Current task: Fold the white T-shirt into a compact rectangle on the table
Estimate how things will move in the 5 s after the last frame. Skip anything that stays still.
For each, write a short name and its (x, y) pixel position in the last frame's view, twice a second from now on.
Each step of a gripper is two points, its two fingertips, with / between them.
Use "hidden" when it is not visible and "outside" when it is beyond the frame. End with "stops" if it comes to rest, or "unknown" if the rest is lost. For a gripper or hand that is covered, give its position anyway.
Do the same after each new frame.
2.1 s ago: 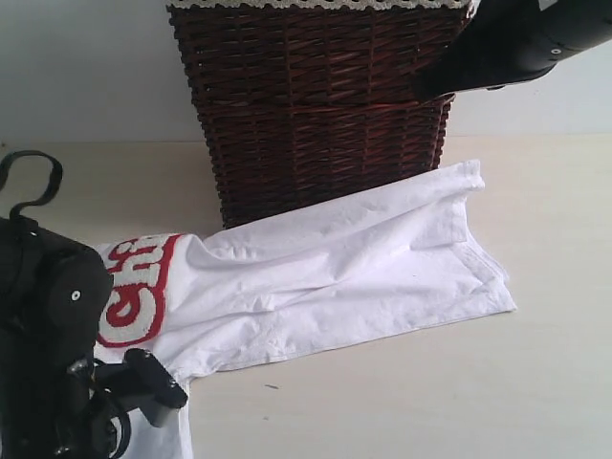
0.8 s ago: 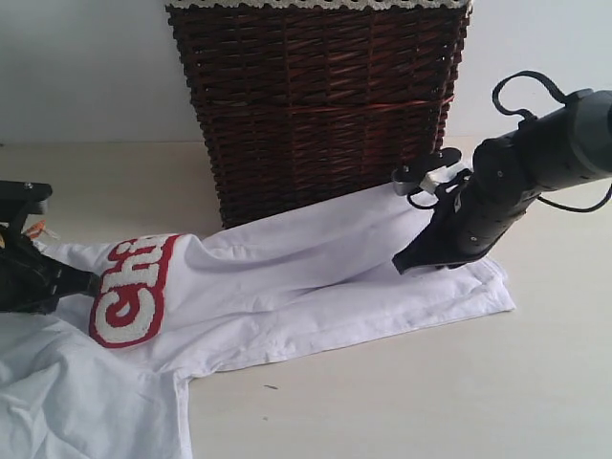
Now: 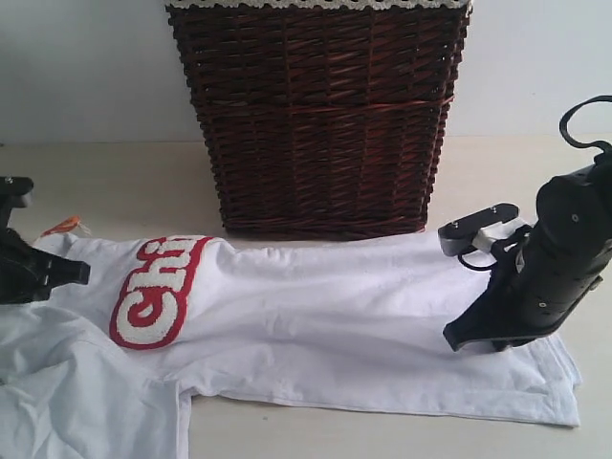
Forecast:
white T-shirt with red lettering: (260, 335) (260, 335) (260, 335) (282, 360) (285, 363) (280, 360) (259, 346) (249, 339) (246, 328) (246, 322) (248, 321)
robot's left gripper: (20, 305)/(21, 305) (145, 405)/(146, 405) outside outside (25, 352)/(26, 352) (31, 372)/(32, 372) (0, 343)/(1, 343) (133, 307)/(133, 307) (146, 290)/(147, 290) (117, 255)/(118, 255) (84, 266)/(85, 266)
robot's right gripper: (506, 333)/(506, 333) (485, 279)/(485, 279) (485, 277)/(485, 277) (485, 279)/(485, 278) (487, 282)/(487, 282) (488, 294)/(488, 294) (511, 276)/(511, 276) (455, 232)/(455, 232) (449, 230)/(450, 230) (444, 243)/(444, 243) (455, 217)/(458, 216)

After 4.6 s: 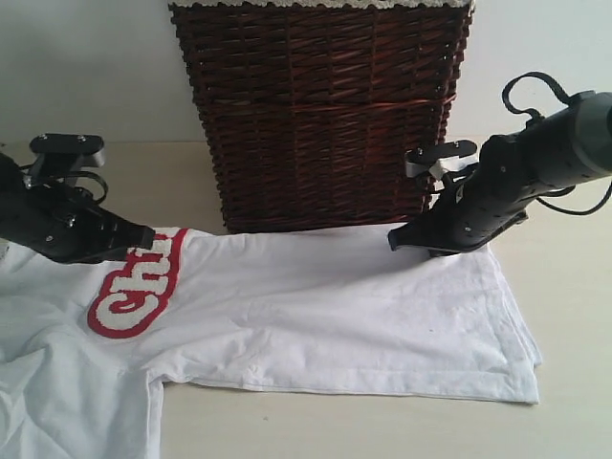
white T-shirt with red lettering: (247, 321) (248, 320) (250, 320) (258, 329) (270, 343) (277, 341) (281, 332) stops
robot's left gripper: (100, 261)/(101, 261) (66, 260)/(67, 260) (62, 421)/(63, 422) (137, 441)/outside outside (159, 320)/(156, 331) (152, 225)/(152, 276) (129, 308)/(146, 354) (39, 249)/(75, 291) (25, 356)/(61, 398) outside/(44, 373)
robot's right gripper: (447, 242)/(447, 242) (454, 203)/(460, 201) (440, 186)/(447, 185) (438, 191)/(446, 190) (438, 188)/(445, 187) (437, 188)/(445, 187) (437, 188)/(445, 187) (437, 187)/(444, 186) (434, 189)/(442, 188) stops

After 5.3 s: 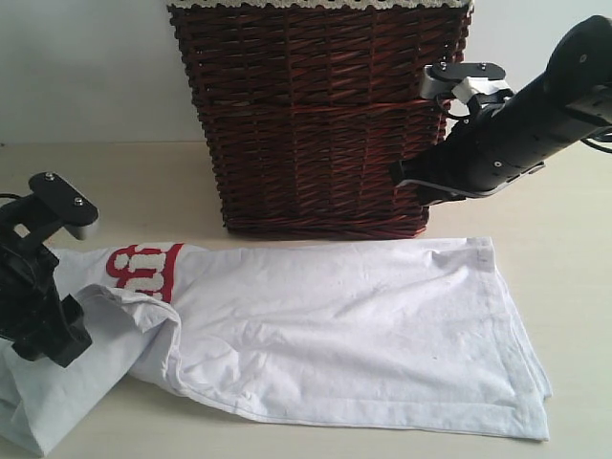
robot's left gripper: (26, 341)/(65, 377) (12, 332)/(51, 362) (47, 350)/(80, 378) (46, 370)/(49, 374) (55, 277)/(56, 305) (44, 192)/(68, 232) outside outside/(30, 349) (14, 383)/(54, 379) (25, 372)/(29, 373) (47, 262)/(50, 265)
robot's right gripper: (430, 189)/(437, 188) (430, 187)/(437, 186) (427, 211)/(434, 210) (427, 211)/(434, 210) (427, 211)/(434, 210) (427, 211)/(434, 210) (427, 213)/(434, 212) stops

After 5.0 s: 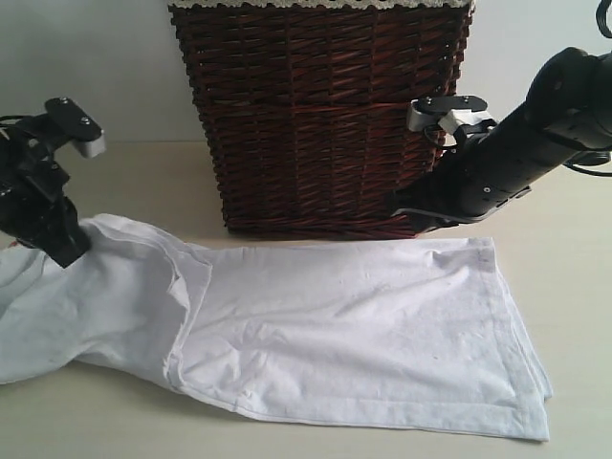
white T-shirt with red lettering: (284, 327) (286, 330) (285, 332) (290, 323) (290, 322) (288, 323) (277, 305) (334, 310) (367, 322) (379, 331) (379, 331)
robot's left gripper: (47, 262)/(50, 265) (64, 213)/(90, 248) (74, 347)/(74, 347) (55, 308)/(57, 309) outside (8, 345)/(19, 337) outside (202, 180)/(212, 177) (364, 199)/(385, 197) (274, 161)/(324, 165) (136, 188)/(185, 189)
robot's right gripper: (424, 215)/(430, 214) (424, 215)/(430, 214) (423, 221)/(430, 220) (473, 268)/(473, 268) (470, 265)/(470, 265) (465, 264)/(465, 264) (443, 224)/(443, 224) (445, 141)/(445, 141) (456, 99)/(457, 99) (432, 152)/(468, 152) (427, 264)/(463, 267)

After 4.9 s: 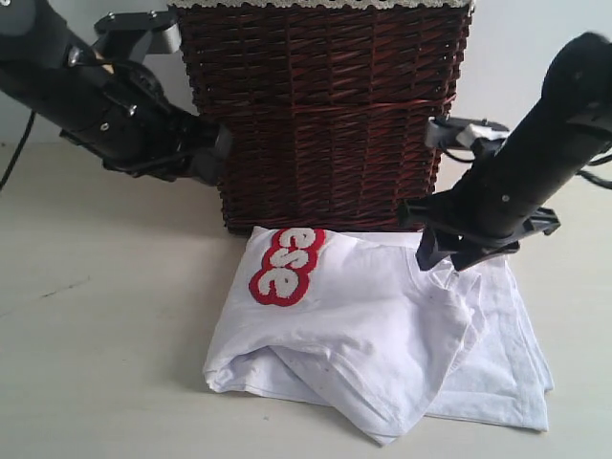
white T-shirt with red lettering: (379, 331) (369, 332) (384, 326) (439, 312) (496, 299) (552, 287) (543, 294) (451, 325) (371, 356) (371, 356) (359, 351)
robot's left gripper: (144, 181)/(193, 183) (138, 187)/(186, 186) (138, 185)/(186, 185) (138, 184)/(186, 185) (138, 185)/(186, 185) (139, 183)/(186, 184) (162, 185)/(163, 185) (162, 185)/(162, 185) (147, 195)/(148, 195) (229, 302)/(229, 302) (255, 395)/(256, 396)
robot's right gripper: (426, 255)/(462, 257) (434, 291)/(469, 297) (433, 268)/(435, 268) (550, 182)/(553, 182) outside outside (508, 279)/(508, 279) (362, 322)/(363, 322) (257, 286)/(257, 286) (420, 127)/(420, 127) (494, 75)/(495, 75)

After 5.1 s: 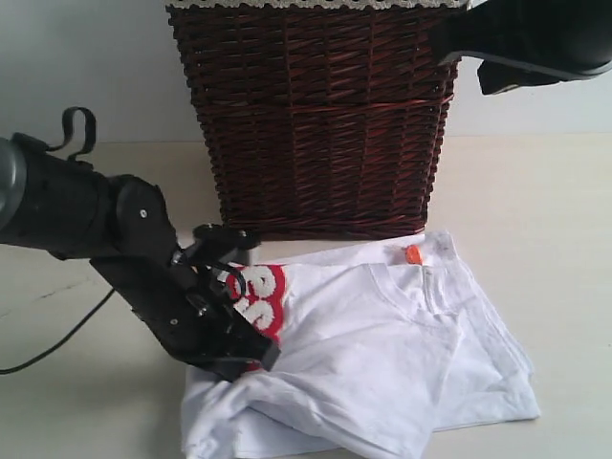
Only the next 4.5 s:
white T-shirt with red lettering: (358, 350) (333, 347) (323, 346) stops
robot's left gripper: (239, 385)/(239, 386) (205, 341)/(206, 341) (175, 258)/(203, 262) outside outside stops
robot's right gripper: (496, 76)/(497, 76) (507, 107)/(508, 107) (447, 251)/(478, 242) (413, 255)/(461, 245) (410, 247)/(458, 238) (407, 244)/(455, 235) (407, 243)/(454, 234) (406, 242)/(453, 234) (404, 240)/(452, 232) (389, 221)/(435, 213)

